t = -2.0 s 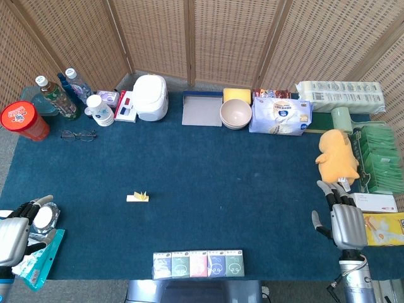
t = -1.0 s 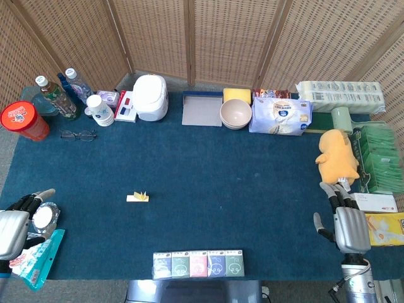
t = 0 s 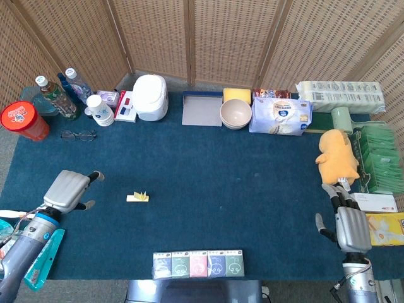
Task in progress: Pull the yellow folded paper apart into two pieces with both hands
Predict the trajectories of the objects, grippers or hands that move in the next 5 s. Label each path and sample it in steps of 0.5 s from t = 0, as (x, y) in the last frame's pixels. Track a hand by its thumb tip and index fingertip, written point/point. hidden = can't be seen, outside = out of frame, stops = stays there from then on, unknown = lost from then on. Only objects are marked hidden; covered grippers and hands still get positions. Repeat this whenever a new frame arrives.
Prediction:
yellow paper strip: (138, 198) (138, 198) (138, 198) (138, 198) (138, 198) (138, 198) (137, 195) (139, 182) (155, 181) (169, 182) (179, 182)
yellow folded paper piece: (140, 196) (140, 196) (140, 196) (140, 196) (140, 196) (140, 196) (140, 194) (142, 183) (157, 183) (170, 185) (179, 185)
left robot hand: (94, 202)/(103, 178) (114, 196)/(121, 181) (126, 199)/(130, 188) (131, 201)/(135, 191) (133, 201)/(136, 193) (131, 201)/(133, 193) (130, 198)/(132, 191) (131, 183)/(133, 176) (147, 180)/(150, 174) (161, 180)/(166, 174) (170, 179)/(175, 174)
right robot hand: (318, 215)/(323, 184) (321, 214)/(326, 184) (325, 215)/(331, 186) (330, 217)/(336, 187) (332, 218)/(339, 188) (335, 220)/(342, 190) (335, 219)/(343, 188) (308, 212)/(312, 181) (263, 211)/(263, 180) (234, 207)/(232, 177) (221, 199)/(214, 173)

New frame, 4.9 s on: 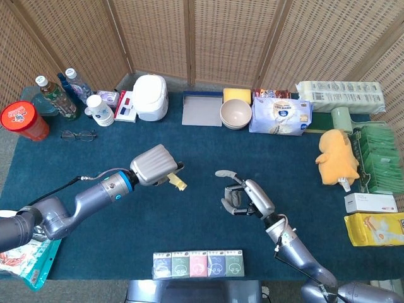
yellow paper strip: (177, 181) (186, 184) (187, 186) (186, 186) (187, 187) (187, 188) (187, 190) (188, 191) (188, 192) (187, 192) (182, 191)
yellow folded paper piece: (177, 184) (187, 187) (188, 189) (188, 189) (188, 191) (190, 194) (191, 197) (194, 198) (196, 199) (197, 199) (199, 201)
left robot hand: (169, 179)/(173, 173) (177, 181)/(182, 176) (179, 184)/(183, 178) (178, 183)/(183, 178) (179, 184)/(183, 179) (180, 185)/(184, 180) (180, 186)/(184, 181) (180, 187)/(184, 182) (180, 188)/(184, 183) (179, 188)/(184, 183) (174, 188)/(179, 183)
right robot hand: (223, 200)/(216, 174) (213, 197)/(205, 172) (205, 201)/(195, 176) (201, 204)/(191, 181) (199, 206)/(189, 186) (199, 206)/(189, 189) (198, 205)/(189, 192) (197, 203)/(191, 195) (196, 201)/(192, 197) (196, 200)/(194, 198) (199, 200)/(197, 197)

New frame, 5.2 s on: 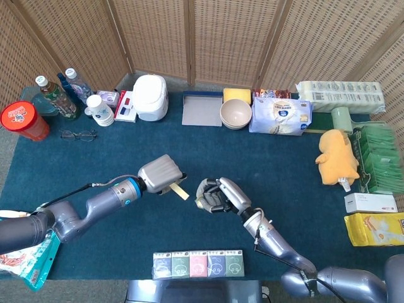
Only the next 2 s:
yellow paper strip: (179, 190) (168, 182) stops
yellow folded paper piece: (201, 202) (213, 194) (199, 191) stops
left robot hand: (171, 187)/(175, 182) (160, 181)/(163, 174) (161, 177)/(173, 164) (139, 174)/(158, 146) (108, 171)/(120, 138)
right robot hand: (200, 199)/(198, 197) (214, 195)/(209, 190) (233, 189)/(228, 160) (249, 185)/(246, 155) (260, 183)/(257, 154)

